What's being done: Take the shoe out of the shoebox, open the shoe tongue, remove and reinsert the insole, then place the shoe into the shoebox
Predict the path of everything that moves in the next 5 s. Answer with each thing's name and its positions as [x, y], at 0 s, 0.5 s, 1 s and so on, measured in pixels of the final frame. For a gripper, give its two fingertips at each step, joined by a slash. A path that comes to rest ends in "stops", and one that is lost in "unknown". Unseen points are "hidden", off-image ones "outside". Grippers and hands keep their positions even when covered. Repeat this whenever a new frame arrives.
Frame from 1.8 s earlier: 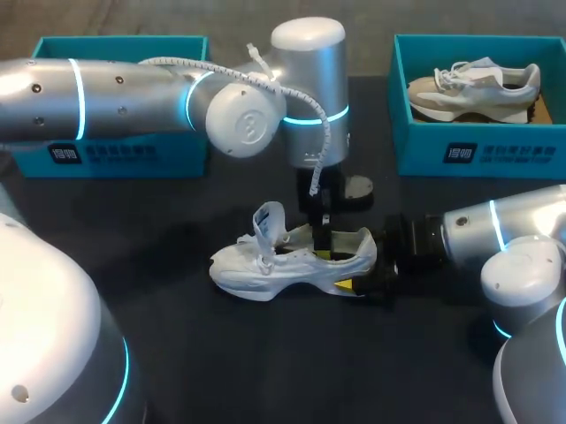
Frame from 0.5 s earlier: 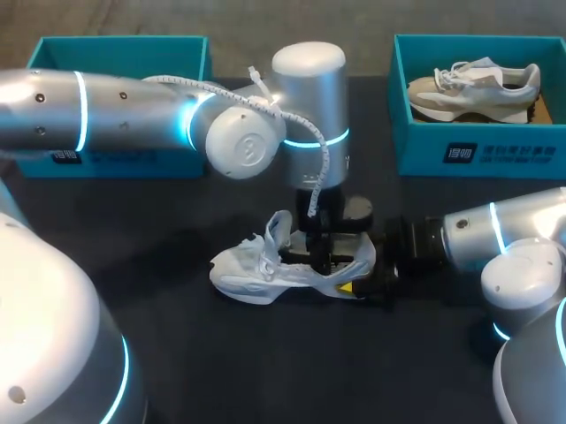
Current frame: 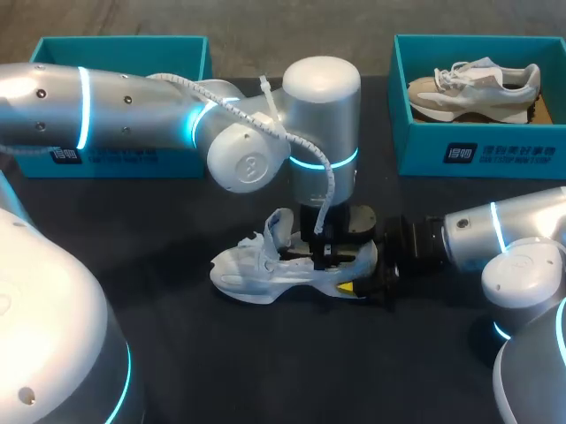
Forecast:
robot's left gripper: [321, 276]/[321, 277] [319, 274]/[319, 275] [316, 267]/[316, 269] [308, 257]/[308, 258] [301, 249]/[300, 249] [311, 241]/[311, 242] [315, 232]/[315, 233] [320, 224]/[315, 242] [321, 229]/[316, 249] [320, 243]/[319, 245] [314, 238]/[314, 238]

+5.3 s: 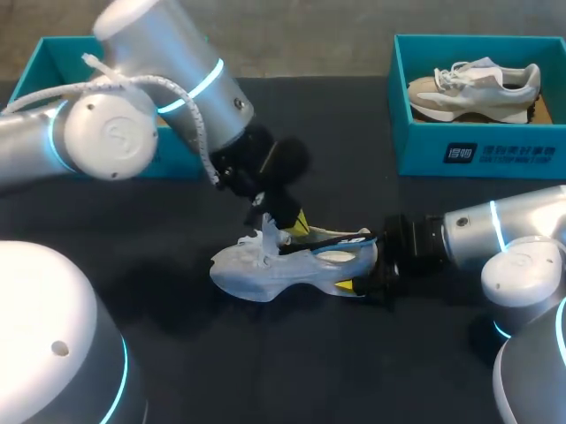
blue insole: [303, 251] [303, 251] [303, 251] [303, 251] [303, 251] [303, 251] [303, 251] [304, 250] [309, 248] [321, 232] [335, 212]
robot's left gripper: [303, 232]/[303, 233] [285, 213]/[285, 214] [279, 210]/[273, 227] [301, 220]/[293, 242] [328, 227]/[323, 252] [335, 235]/[333, 261] [332, 230]/[331, 253] [330, 236]/[330, 254] [335, 244]/[335, 246] [343, 217]/[343, 219] [356, 191]/[356, 193]

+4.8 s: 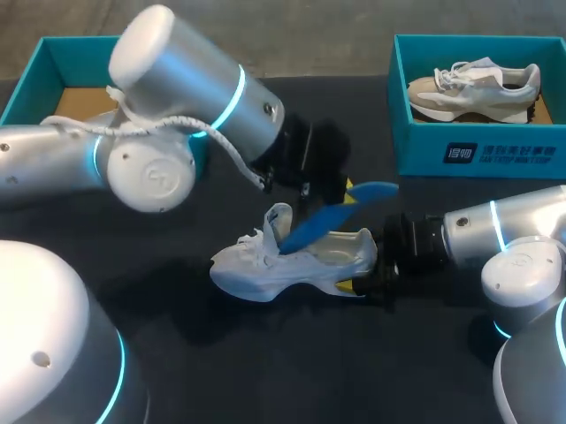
blue insole: [330, 220] [343, 198] [353, 180] [359, 171] [366, 157] [374, 143] [378, 134] [382, 137] [389, 144] [371, 159] [342, 158]
robot's left gripper: [353, 198]/[352, 200] [362, 178]/[361, 180] [376, 164]/[376, 167] [378, 164]/[377, 166] [397, 149]/[396, 151] [394, 115]/[394, 117] [384, 91]/[384, 91] [376, 93]/[376, 93] [379, 95]/[379, 94] [370, 95]/[370, 94] [335, 93]/[334, 92]

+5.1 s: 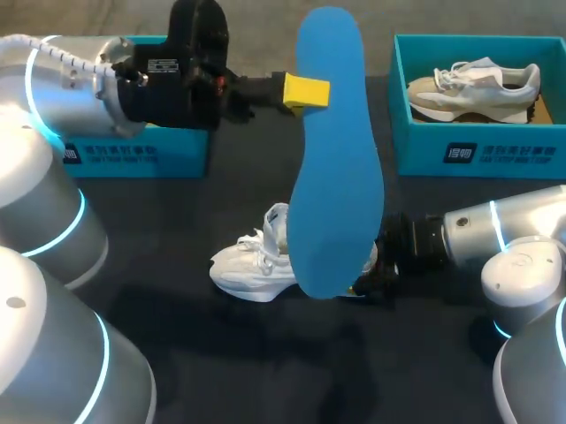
robot's right gripper: [337, 285]/[337, 252] [337, 285]/[337, 252] [337, 285]/[337, 252] [337, 287]/[338, 250] [339, 276]/[344, 237] [348, 268]/[357, 229] [346, 261]/[357, 221] [351, 256]/[360, 215] [349, 253]/[356, 210] stops

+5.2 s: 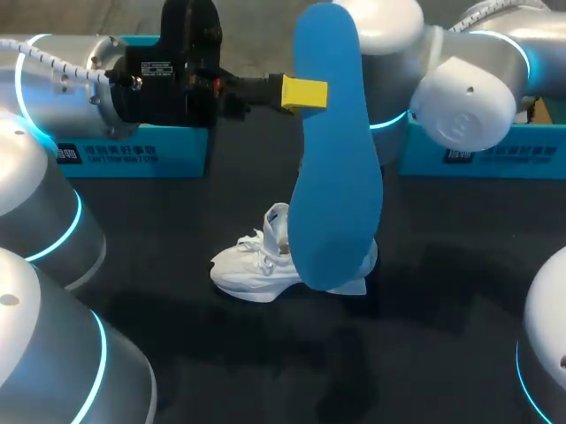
robot's right gripper: [352, 251]/[356, 209] [360, 252]/[363, 210] [363, 255]/[365, 212] [363, 255]/[365, 212] [363, 255]/[365, 212] [363, 255]/[365, 212] [344, 236]/[345, 193] [330, 243]/[331, 203] [324, 250]/[325, 213] [324, 245]/[325, 232] [326, 241]/[326, 240]

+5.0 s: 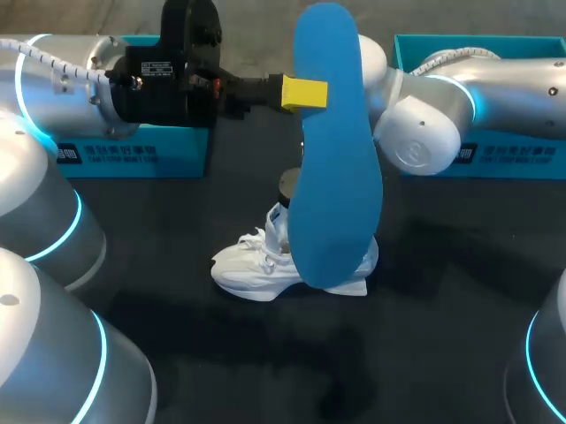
white sneaker: [295, 263] [298, 256] [307, 225] stops
robot's right gripper: [326, 241]/[326, 240] [327, 237]/[328, 236] [339, 224]/[340, 223] [326, 230]/[328, 230] [322, 233]/[324, 232] [320, 239]/[322, 239] [305, 225]/[333, 223] [306, 224]/[347, 222] [303, 186]/[340, 198] [336, 133]/[355, 164] [357, 97]/[365, 136]

